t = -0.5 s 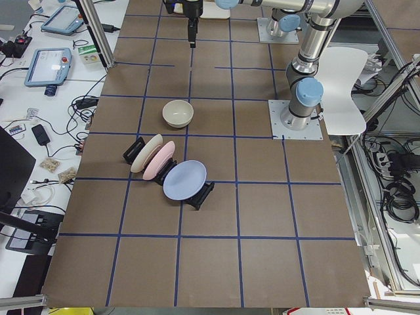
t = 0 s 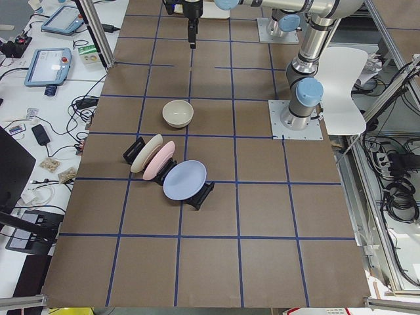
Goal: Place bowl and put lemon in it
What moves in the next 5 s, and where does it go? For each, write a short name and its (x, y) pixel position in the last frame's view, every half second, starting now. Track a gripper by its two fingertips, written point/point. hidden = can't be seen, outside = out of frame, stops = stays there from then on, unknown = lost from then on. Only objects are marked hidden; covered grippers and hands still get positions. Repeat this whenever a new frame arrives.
cream bowl: (178, 114) (178, 114) (178, 114) (178, 114) (178, 114) (178, 110) (178, 95) (183, 70) (188, 58) stops
left gripper: (193, 49)/(193, 45) (184, 82)/(183, 78) (175, 116)/(174, 111) (174, 124)/(173, 119) (174, 127)/(174, 123) (174, 125)/(174, 121) (176, 109)/(175, 105) (182, 82)/(182, 79) (189, 67)/(188, 64) (187, 67)/(187, 64) (185, 67)/(185, 64)

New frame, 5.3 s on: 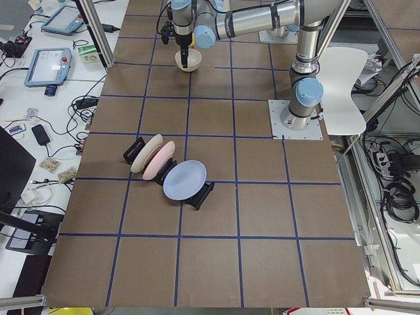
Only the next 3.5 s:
yellow lemon: (190, 41) (190, 52) (190, 59) stops
left gripper: (184, 68)/(184, 64) (190, 59)/(190, 55) (194, 53)/(194, 49) stops
right gripper: (189, 45)/(190, 39) (189, 57)/(190, 50) (189, 62)/(189, 55) (188, 57)/(188, 50) (187, 54)/(188, 47) outside outside outside

